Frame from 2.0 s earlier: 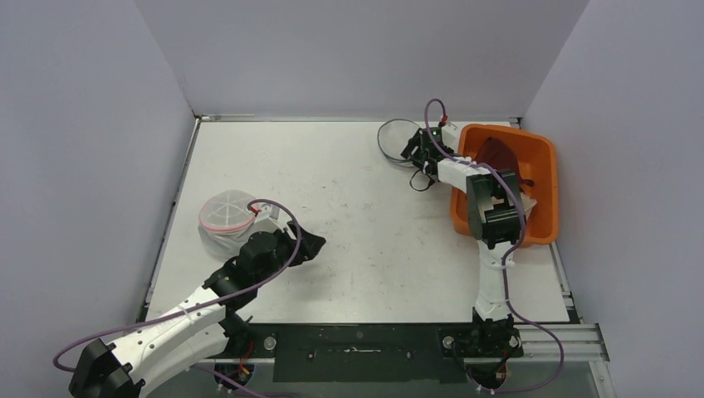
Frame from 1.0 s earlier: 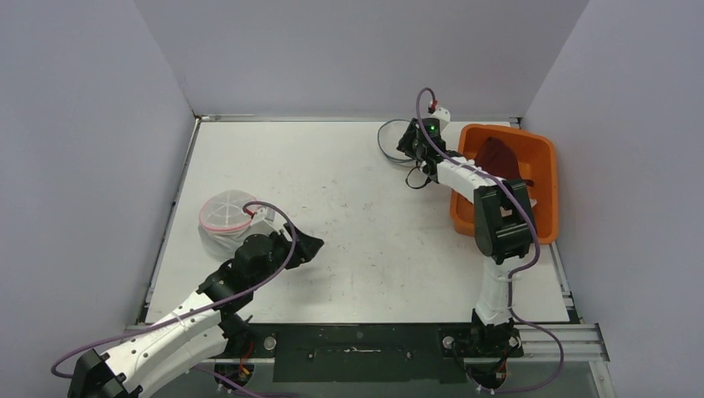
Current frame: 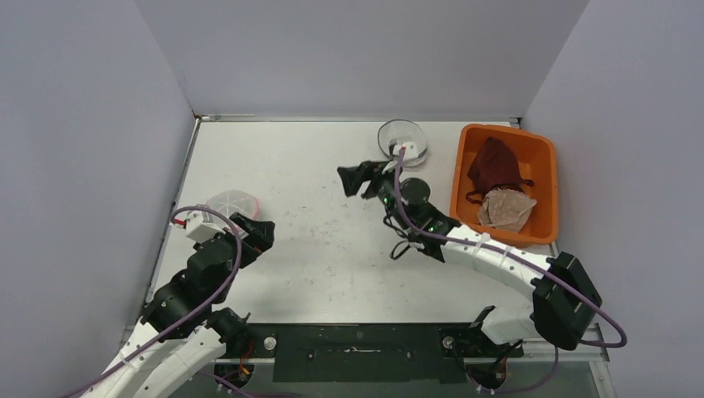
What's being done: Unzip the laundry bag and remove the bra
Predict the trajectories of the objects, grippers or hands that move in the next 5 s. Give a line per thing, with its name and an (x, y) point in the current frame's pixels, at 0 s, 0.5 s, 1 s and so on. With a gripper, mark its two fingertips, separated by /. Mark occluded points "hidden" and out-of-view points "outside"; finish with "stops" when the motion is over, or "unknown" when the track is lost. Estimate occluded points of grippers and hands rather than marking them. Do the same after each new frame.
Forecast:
white mesh laundry bag with pink zipper: (230, 223) (230, 223) (230, 223) (231, 222) (231, 222) (231, 221) (273, 214) (341, 226) (339, 229) stops
robot's left gripper: (246, 239)/(273, 222) (223, 241)/(242, 215) (207, 236)/(224, 204) (230, 249)/(235, 224) (225, 241)/(231, 214) (225, 230)/(227, 219) (268, 204)/(269, 203) (330, 217)/(331, 216) (326, 228)/(327, 228) (322, 235)/(322, 235) (318, 239)/(319, 238)
robot's right gripper: (339, 168)/(363, 162) (357, 269)/(378, 259) (352, 281)/(373, 270) (366, 274)/(387, 266) (366, 277)/(388, 268) (366, 276)/(388, 267) (379, 252)/(408, 246) (397, 234)/(427, 228) (385, 230)/(412, 231) (368, 214)/(383, 221) (358, 214)/(362, 215)

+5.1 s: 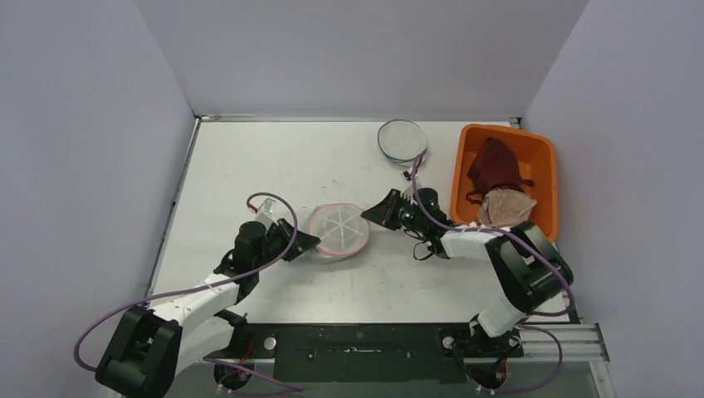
white mesh laundry bag with pink zipper: (336, 232) (352, 231) (365, 239) (366, 238) (366, 236) (363, 230) (359, 229) (360, 231) (363, 236) (368, 249) (364, 249)
robot's left gripper: (318, 239)/(318, 238) (340, 214)/(349, 210) (326, 247)/(344, 235) (338, 267)/(355, 257) (353, 257)/(355, 255) (340, 233)/(341, 233) (341, 241)/(342, 240) (340, 242)/(341, 241) (345, 233)/(346, 233) (331, 233)/(350, 227) (333, 269)/(347, 257)
robot's right gripper: (362, 215)/(364, 215) (385, 240)/(387, 240) (389, 255)/(391, 256) (383, 251)/(384, 252) (380, 247)/(383, 251) (385, 223)/(406, 227) (379, 223)/(395, 229) (377, 218)/(383, 220) (387, 231)/(389, 231) (395, 249)/(396, 250) (389, 252)/(390, 253)

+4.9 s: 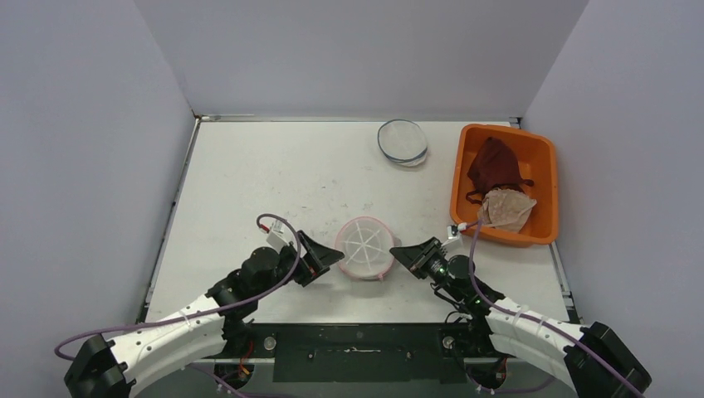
white mesh laundry bag with pink zipper: (365, 248) (362, 252) (360, 254) (359, 255) (358, 255) (358, 254) (352, 253) (339, 239) (330, 241) stops
robot's left gripper: (329, 266)/(342, 253) (343, 274)/(356, 261) (340, 290)/(353, 279) (342, 275)/(353, 266) (344, 279)/(356, 270) (345, 262)/(347, 260) (345, 255)/(346, 254) (339, 229)/(340, 228) stops
robot's right gripper: (391, 250)/(392, 251) (384, 256)/(385, 257) (384, 257)/(385, 258) (382, 259)/(384, 260) (381, 261)/(382, 262) (381, 264)/(383, 265) (382, 254)/(404, 254) (372, 257)/(391, 245) (354, 262)/(364, 251) (350, 261)/(359, 254) (348, 259)/(357, 251)

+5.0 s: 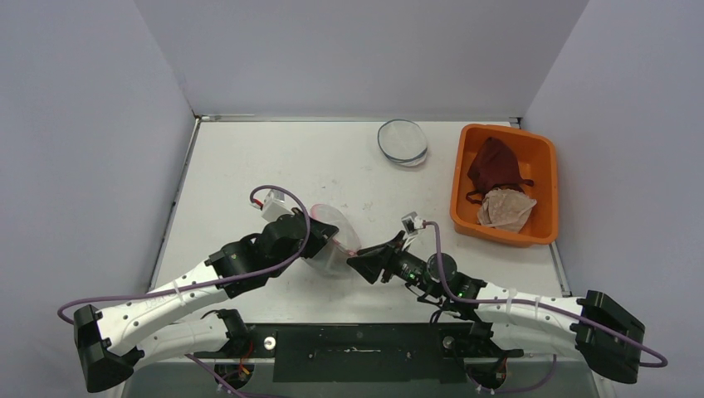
white mesh laundry bag with pink zipper: (331, 240) (330, 237) (330, 235) (330, 234) (332, 233) (332, 233) (340, 236) (354, 241) (368, 246) (391, 248) (377, 247)
robot's left gripper: (334, 229)/(336, 227) (334, 226)/(335, 225) (331, 223)/(333, 222) (331, 222)/(333, 221) (332, 222)/(333, 221) (333, 222)/(334, 220) (334, 225)/(335, 224) (342, 235)/(343, 234) (361, 235)/(362, 234) (376, 242)/(381, 241) (345, 249)/(365, 244)
robot's right gripper: (348, 259)/(358, 251) (348, 258)/(356, 251) (344, 260)/(353, 253) (343, 256)/(351, 250) (344, 254)/(349, 249) (346, 250)/(350, 248) (351, 249)/(352, 248) (374, 252)/(376, 251) (382, 267)/(385, 266) (381, 282)/(383, 281) (370, 278)/(373, 277)

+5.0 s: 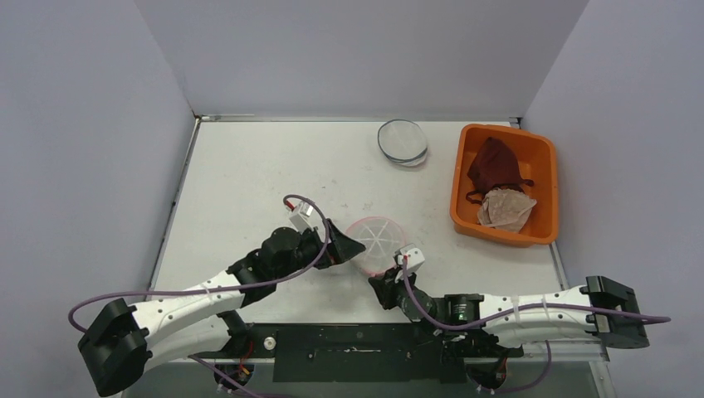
white mesh laundry bag with pink zipper: (376, 247) (374, 249) (373, 250) (376, 250) (376, 251) (373, 250) (363, 245) (364, 247) (361, 248) (359, 249) (357, 252)
robot's left gripper: (344, 251)/(364, 246) (346, 279)/(364, 270) (352, 267)/(358, 262) (353, 260)/(359, 255) (354, 250)/(355, 249) (351, 239)/(352, 238) (359, 228)/(361, 228) (325, 247)/(347, 241) (327, 270)/(343, 261) (333, 262)/(340, 257) (335, 258)/(337, 257)
robot's right gripper: (370, 278)/(373, 277) (366, 278)/(369, 277) (363, 279)/(366, 278) (364, 279)/(367, 277) (376, 275)/(379, 273) (382, 272)/(385, 271) (357, 277)/(360, 276) (354, 278)/(357, 276) (345, 278)/(348, 277) (341, 280)/(344, 279) (353, 276)/(356, 275)

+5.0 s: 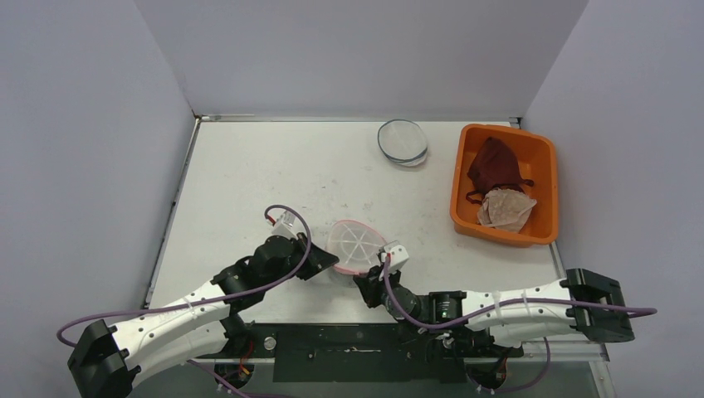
robot's left gripper: (335, 258)/(337, 257) (342, 253)/(343, 252) (358, 243)/(362, 242) (324, 263)/(344, 254) (333, 269)/(346, 262) (338, 256)/(339, 255) (338, 252)/(339, 251) (350, 239)/(352, 238) (332, 250)/(353, 243) (333, 268)/(345, 263) (337, 261)/(338, 260)
robot's right gripper: (355, 276)/(358, 274) (369, 276)/(372, 274) (364, 283)/(367, 281) (350, 279)/(353, 277) (342, 280)/(345, 278) (345, 279)/(348, 277) (366, 273)/(369, 272) (363, 282)/(366, 280) (350, 280)/(353, 278) (338, 281)/(341, 279) (341, 278)/(344, 277)

